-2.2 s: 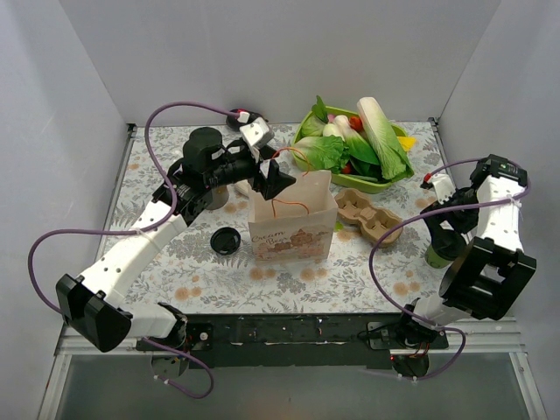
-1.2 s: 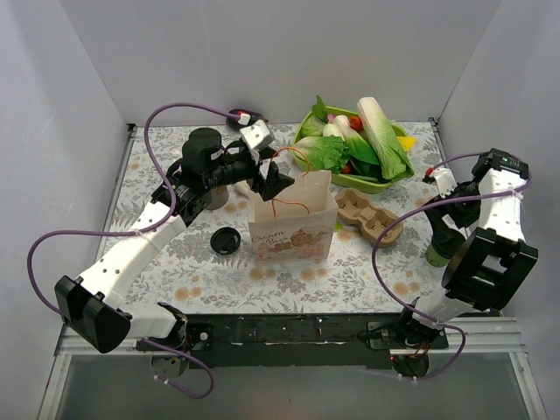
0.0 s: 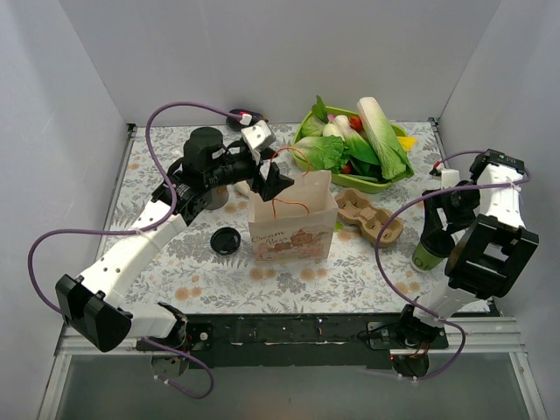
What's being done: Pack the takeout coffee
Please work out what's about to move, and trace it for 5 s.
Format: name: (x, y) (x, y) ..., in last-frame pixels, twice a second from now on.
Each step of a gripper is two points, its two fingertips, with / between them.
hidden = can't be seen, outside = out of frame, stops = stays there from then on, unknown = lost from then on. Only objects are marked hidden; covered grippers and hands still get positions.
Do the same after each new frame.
green coffee cup with black lid: (432, 250) (421, 249) (419, 249) (419, 249) (419, 249) (419, 249) (419, 249) (418, 248) (416, 246) (408, 241) (377, 216)
robot's left gripper: (278, 155)/(294, 180) (279, 152)/(296, 177) (279, 153)/(295, 179) (274, 151)/(291, 178) (273, 152)/(290, 178) (273, 152)/(290, 178) (273, 152)/(290, 179) (274, 153)/(291, 179) (274, 153)/(291, 180) (276, 154)/(293, 180) (275, 135)/(294, 161)
robot's right gripper: (425, 236)/(447, 233) (418, 231)/(444, 233) (423, 217)/(446, 208) (429, 247)/(434, 217) (424, 252)/(424, 221) (422, 255)/(423, 226) (422, 255)/(423, 230) (421, 253)/(425, 229) (415, 245)/(426, 227) (411, 238)/(427, 225) (435, 180)/(461, 169)

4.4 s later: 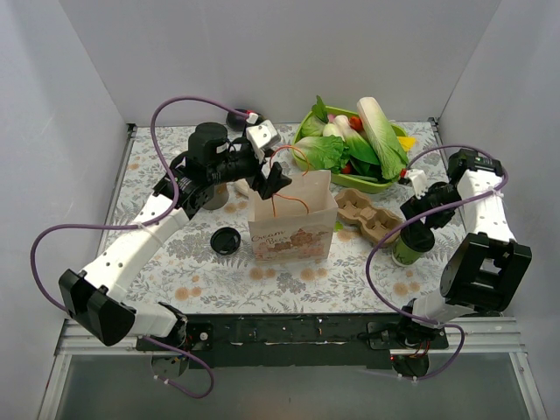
green coffee cup with black lid: (412, 244) (381, 220) (350, 195) (319, 170) (313, 175) (307, 181) (300, 198) (304, 227) (313, 255) hidden hidden
paper bag with orange handles: (292, 218) (292, 218) (292, 218) (292, 218) (294, 218) (295, 219) (295, 220) (298, 231) (303, 249) (304, 251) (307, 257)
robot's left gripper: (275, 154)/(292, 180) (276, 142)/(294, 168) (245, 128)/(267, 150) (260, 167)/(279, 185) (267, 168)/(287, 189) (238, 132)/(266, 149) (221, 148)/(249, 159) (232, 162)/(254, 171) (249, 175)/(265, 185) (259, 183)/(271, 192) (261, 190)/(273, 199)
robot's right gripper: (411, 241)/(426, 227) (431, 196)/(456, 185) (383, 141)/(399, 123) (336, 178)/(341, 147) (347, 187)/(354, 154) (319, 189)/(323, 160) (297, 204)/(297, 174) (313, 231)/(311, 202) (326, 257)/(317, 228) (330, 259)/(318, 229) (326, 261)/(312, 233)

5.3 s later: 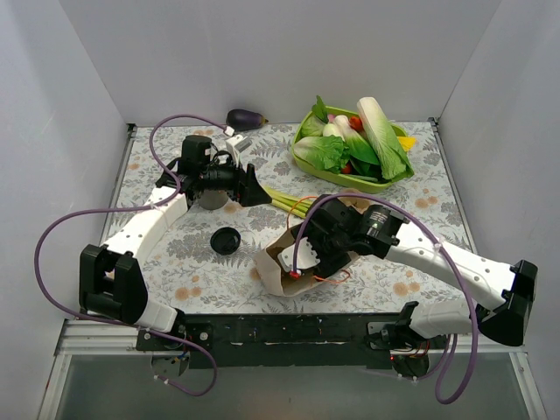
paper bag with orange handles: (306, 257) (306, 256) (304, 255) (304, 254) (300, 251) (303, 249) (311, 259) (315, 265) (317, 267) stops
robot's left gripper: (261, 190)/(272, 199) (262, 190)/(273, 200) (262, 191)/(273, 199) (254, 196)/(264, 215) (239, 198)/(250, 222) (240, 221)/(245, 249) (244, 222)/(248, 249) (249, 231)/(251, 257) (249, 229)/(251, 255) (249, 228)/(251, 255) (249, 218)/(252, 245)
robot's right gripper: (325, 256)/(311, 230) (325, 256)/(309, 231) (321, 253)/(305, 228) (321, 256)/(306, 230) (320, 263)/(314, 234) (321, 262)/(317, 232) (329, 268)/(324, 239) (331, 270)/(326, 240) (337, 280)/(327, 251) (339, 282)/(326, 254) (338, 274)/(327, 246)

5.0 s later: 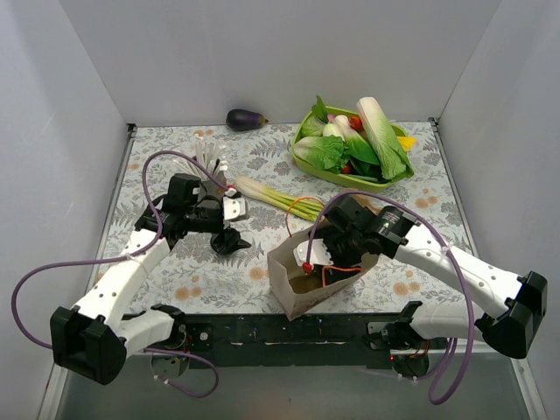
paper bag with orange handles: (318, 266) (318, 255) (318, 247) (318, 244) (319, 241) (321, 240) (322, 243) (322, 246) (322, 249) (320, 249) (319, 243)
robot's left gripper: (249, 218)/(252, 245) (247, 186)/(254, 209) (279, 204)/(280, 223) (292, 208)/(294, 217) (298, 202)/(299, 204) (308, 216)/(308, 218) (304, 211)/(304, 213) (298, 220)/(299, 222) (298, 223)/(298, 225) (296, 221)/(297, 223) (295, 218)/(296, 220)
robot's right gripper: (338, 273)/(327, 245) (335, 259)/(327, 230) (337, 254)/(330, 226) (335, 251)/(329, 222) (335, 245)/(331, 216) (336, 249)/(330, 220) (339, 254)/(332, 225) (343, 259)/(336, 230) (341, 257)/(335, 229) (339, 255)/(333, 227) (339, 252)/(334, 224)

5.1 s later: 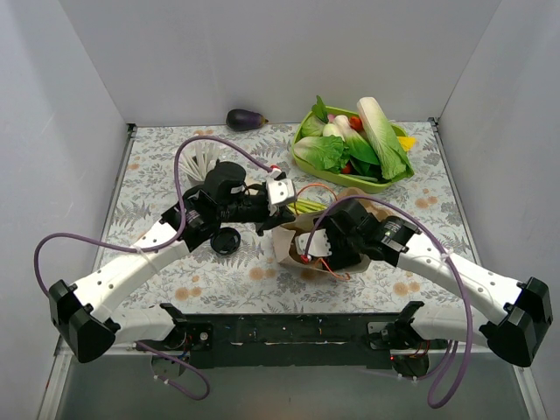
paper bag with orange handles: (319, 242) (316, 228) (315, 224) (313, 221) (313, 220) (313, 221) (313, 225) (314, 227) (312, 229) (305, 234) (304, 237)
robot's left gripper: (295, 216)/(296, 219) (284, 190)/(292, 208) (271, 163)/(285, 183) (266, 157)/(282, 178) (255, 154)/(273, 176) (252, 157)/(270, 179) (248, 158)/(267, 180) (248, 161)/(267, 183) (230, 157)/(252, 175) (209, 147)/(235, 161) (192, 155)/(219, 167)
robot's right gripper: (339, 252)/(333, 224) (334, 247)/(326, 220) (331, 244)/(323, 217) (329, 244)/(322, 217) (329, 244)/(321, 217) (328, 244)/(321, 217) (328, 248)/(321, 219) (324, 236)/(320, 204) (322, 209)/(322, 174) (327, 183)/(333, 144) (333, 153)/(354, 116)

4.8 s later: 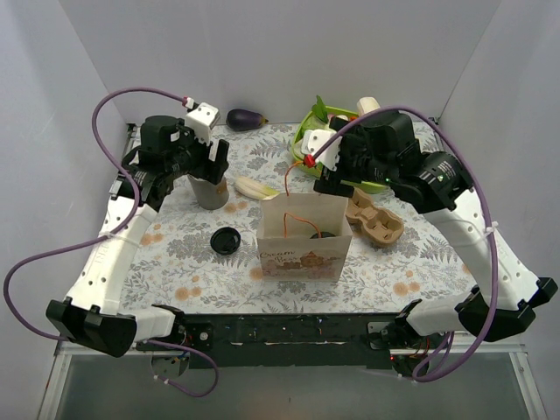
white wrapped straw: hidden (195, 170) (195, 170) (195, 170) (195, 170) (194, 167) (188, 150) (174, 125) (223, 147) (256, 199) (277, 234)
robot's left gripper: (201, 151)/(228, 164) (179, 146)/(206, 153) (160, 135)/(179, 135) (174, 142)/(185, 141) (176, 139)/(183, 138) (181, 142)/(183, 142) (176, 122)/(178, 122) (149, 86)/(151, 87) (190, 105)/(191, 106) (240, 142)/(241, 143) (226, 114)/(248, 123)
robot's right gripper: (326, 176)/(337, 137) (359, 122)/(391, 94) (376, 123)/(409, 107) (370, 130)/(401, 115) (368, 131)/(399, 116) (367, 133)/(397, 118) (367, 134)/(397, 119) (370, 140)/(399, 125) (376, 152)/(404, 136) (378, 161)/(404, 146) (381, 153)/(413, 143)

